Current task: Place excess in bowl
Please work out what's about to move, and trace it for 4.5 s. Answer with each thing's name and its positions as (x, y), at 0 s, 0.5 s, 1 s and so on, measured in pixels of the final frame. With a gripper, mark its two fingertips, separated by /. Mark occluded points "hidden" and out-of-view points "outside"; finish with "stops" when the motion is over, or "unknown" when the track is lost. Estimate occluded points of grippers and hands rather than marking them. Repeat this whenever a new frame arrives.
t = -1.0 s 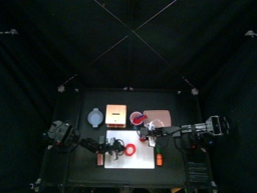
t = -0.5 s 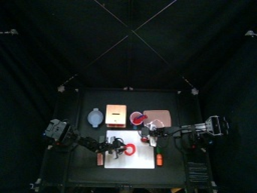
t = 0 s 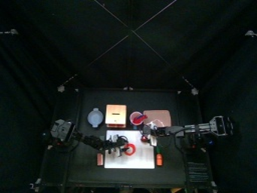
red ring: (129, 149) (129, 149) (129, 149) (129, 149) (129, 149) (129, 149) (129, 149) (129, 149) (130, 147) (118, 128)
robot's left gripper: (128, 141)/(130, 150) (129, 142)/(130, 150) (129, 141)/(129, 150) (123, 137)/(123, 146) (122, 136)/(122, 146) (123, 137)/(123, 146) (130, 142)/(129, 151) (130, 141)/(130, 149) (130, 143)/(130, 149) (124, 129)/(124, 136)

